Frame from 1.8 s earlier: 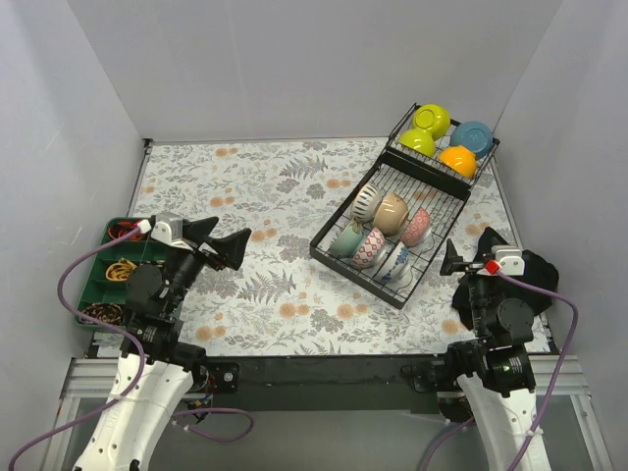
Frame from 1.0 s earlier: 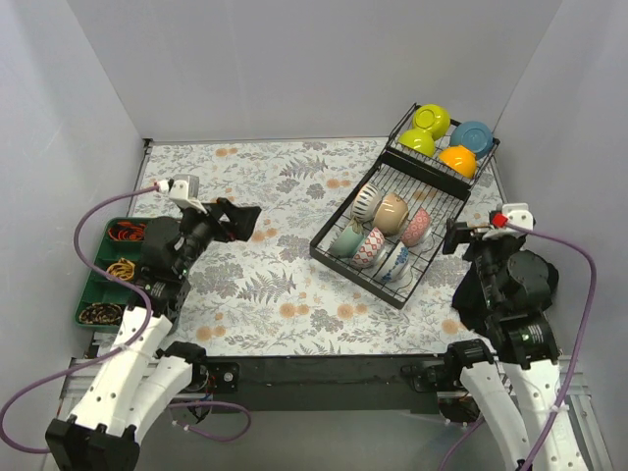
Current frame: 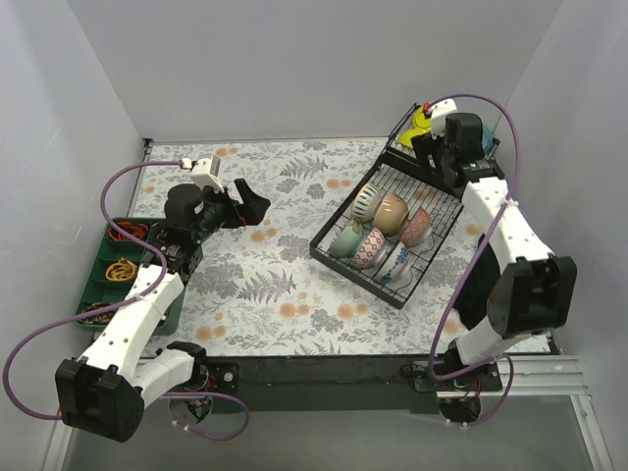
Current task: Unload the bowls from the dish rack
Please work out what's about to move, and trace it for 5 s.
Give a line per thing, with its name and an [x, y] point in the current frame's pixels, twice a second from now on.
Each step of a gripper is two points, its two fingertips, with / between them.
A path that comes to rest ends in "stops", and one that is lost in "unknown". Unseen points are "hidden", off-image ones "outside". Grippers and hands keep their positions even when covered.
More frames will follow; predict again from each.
orange bowl: hidden [457, 161] [457, 161] [457, 162] [457, 163] [454, 164] [451, 161] [429, 170] [393, 194] [362, 228] [351, 243]
robot's left gripper: [239, 202]/[269, 201] [239, 205]/[269, 203] [240, 206]/[270, 205] [241, 207]/[271, 206] [243, 208]/[273, 206] [243, 208]/[273, 207] [243, 208]/[273, 207] [247, 209]/[276, 208] [261, 209]/[286, 210] [309, 221]/[331, 224] [332, 239]/[349, 241]
robot's right gripper: [430, 160]/[464, 148] [443, 155]/[475, 142] [439, 161]/[466, 149] [439, 161]/[464, 148] [439, 161]/[462, 150] [438, 160]/[461, 148] [438, 157]/[464, 145] [412, 158]/[438, 150] [380, 187]/[400, 184] [362, 219]/[373, 219] [363, 229]/[370, 228]

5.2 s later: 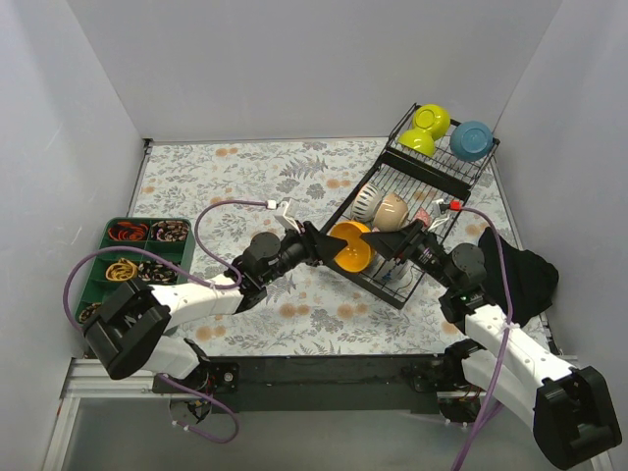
orange bowl: [350, 246] [344, 247] [296, 210] [266, 204] [259, 204] stops
robot's left gripper: [340, 240]/[346, 241] [332, 243]/[334, 244] [279, 216]/[282, 215] [249, 214]/[251, 213] [238, 220]/[250, 214] [223, 197]/[253, 185] [233, 202]/[263, 197] [236, 196]/[267, 195] [241, 203]/[272, 201] [243, 208]/[273, 205] [244, 208]/[274, 206]
robot's right gripper: [363, 233]/[369, 232] [363, 236]/[371, 234] [376, 231]/[398, 225] [387, 248]/[415, 241] [389, 253]/[419, 246] [403, 234]/[437, 228] [419, 187]/[458, 180] [420, 154]/[453, 142] [407, 142]/[431, 122] [400, 147]/[421, 128] [404, 145]/[421, 129]

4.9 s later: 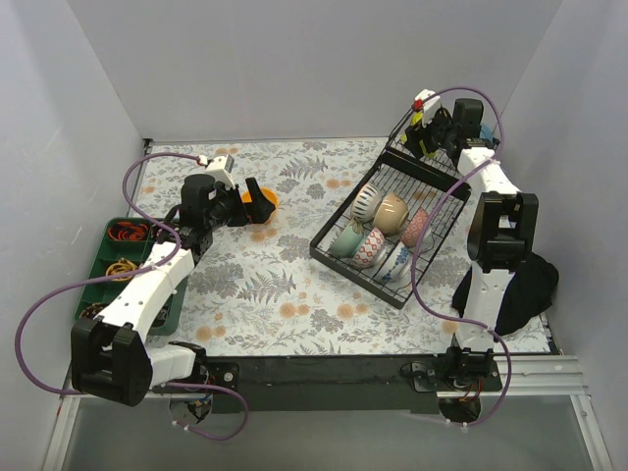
lime green bowl: [419, 143] [420, 144] [416, 160] [393, 198] [375, 230] [364, 249] [361, 250] [358, 252] [335, 222] [309, 191] [304, 187]
robot's left gripper: [244, 208]/[274, 206] [243, 206]/[273, 204] [247, 203]/[276, 202] [266, 211]/[294, 213] [302, 234]/[327, 237] [328, 250]/[349, 251] [341, 257]/[349, 256] [344, 252]/[346, 252] [302, 207]/[304, 207] [290, 193]/[292, 193] [281, 194]/[295, 193]
robot's right gripper: [404, 144]/[421, 128] [407, 144]/[425, 128] [406, 153]/[428, 141] [389, 184]/[409, 180] [377, 225]/[390, 225] [372, 236]/[380, 238] [370, 239]/[377, 240] [371, 243]/[377, 242] [383, 234]/[405, 230] [384, 256]/[411, 247] [375, 271]/[399, 257]

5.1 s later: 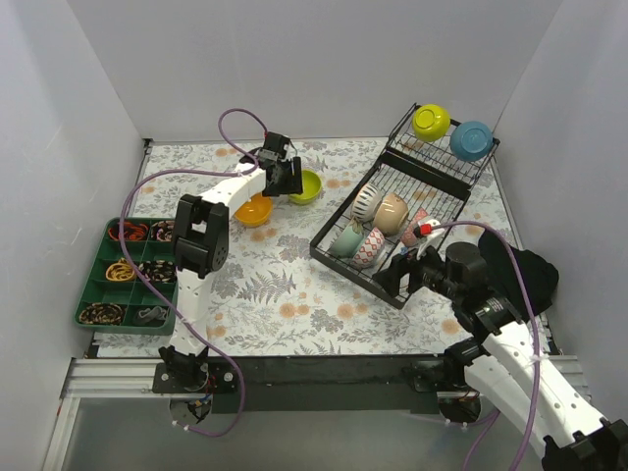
blue bowl: [471, 140] [471, 140] [467, 145] [457, 159] [449, 169] [444, 173] [444, 173] [444, 173] [444, 173] [440, 173] [427, 179]
lime green bowl: [431, 122] [431, 122] [427, 126] [418, 137] [409, 146] [404, 150] stops
black wire dish rack: [404, 207] [404, 207] [399, 212] [385, 224] [374, 234] [368, 238] stops
black and white striped bowl: [366, 202] [366, 202] [360, 207] [345, 218] [332, 227] [326, 232] stops
beige bowl: [391, 214] [391, 214] [385, 219] [369, 231] [356, 241] [349, 245] stops
pink patterned bowl: [416, 228] [416, 228] [410, 233] [393, 247] [379, 258] [374, 263] stops
pale green bowl: [346, 240] [346, 240] [339, 245] [321, 257] [310, 264] hidden [300, 271] stops
red diamond patterned bowl: [369, 247] [369, 247] hidden hidden [332, 273] hidden [322, 281] stops
blue and white floral bowl: [394, 263] hidden hidden hidden hidden hidden [344, 299] stops
robot's left gripper: [278, 195]/[298, 193] [255, 170]/[289, 166] [228, 214]/[263, 212] [222, 205]/[258, 204] [220, 205]/[256, 203] [220, 206]/[256, 204] [221, 207]/[257, 205] [224, 207]/[260, 207] [228, 208]/[263, 208] stops
robot's right gripper: [373, 274]/[396, 259] [352, 287]/[372, 266] [339, 293]/[358, 270] [322, 307]/[338, 280] [285, 335]/[298, 304] [322, 242]/[349, 216] [428, 174]/[463, 167] [449, 161]/[479, 159] [438, 164]/[465, 160] [441, 165]/[462, 161] [430, 167]/[444, 163]

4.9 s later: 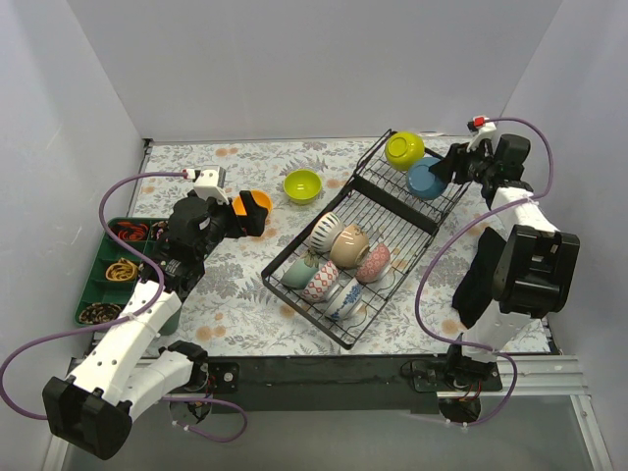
blue bowl: [427, 179] [428, 179] hidden hidden [388, 184] [363, 217] [340, 225] [330, 226] [327, 225] [312, 213] [282, 191]
robot's left gripper: [231, 207]/[266, 208] [231, 207]/[266, 209] [232, 208]/[267, 209] [235, 209]/[269, 211] [236, 210]/[270, 211] [242, 213]/[275, 212] [270, 191]/[299, 188] [292, 213]/[315, 207] [313, 228]/[315, 227] [298, 217]/[301, 217] [261, 192]/[264, 192]
robot's right gripper: [432, 167]/[445, 163] [431, 167]/[446, 163] [421, 159]/[439, 152] [409, 168]/[426, 157] [376, 189]/[389, 175] [346, 227]/[353, 214] [326, 241]/[322, 233] [318, 243]/[313, 236] [312, 245]/[305, 240] [316, 248]/[307, 237] [332, 235]/[350, 214]

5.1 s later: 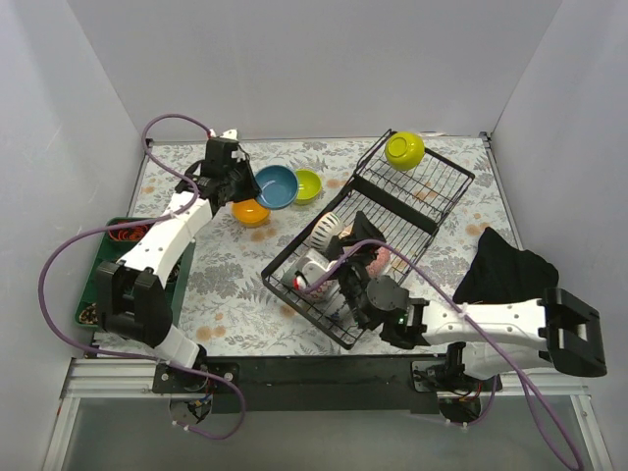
blue bowl: [275, 187] [232, 172] [221, 185] stops
lime green bowl: [404, 150] [404, 150] [404, 150] [404, 150] [404, 150] [404, 150] [404, 150] [403, 151] [403, 155] [391, 157] [354, 209]
robot's left gripper: [255, 191]/[258, 190] [215, 182]/[217, 180] [205, 196]/[208, 195] [193, 198]/[214, 181] [214, 182]/[243, 168] [234, 212]/[265, 207] [231, 211]/[262, 206] [231, 212]/[263, 207] [232, 212]/[263, 207] [233, 214]/[264, 208] [236, 217]/[267, 211]
robot's right gripper: [334, 234]/[357, 211] [352, 242]/[383, 219] [362, 249]/[393, 228] [380, 235]/[413, 220] [406, 181]/[438, 178] [410, 147]/[437, 147] [401, 142]/[425, 141] [402, 142]/[417, 140] [399, 147]/[417, 141] [379, 162]/[399, 147] [347, 216]/[359, 197]

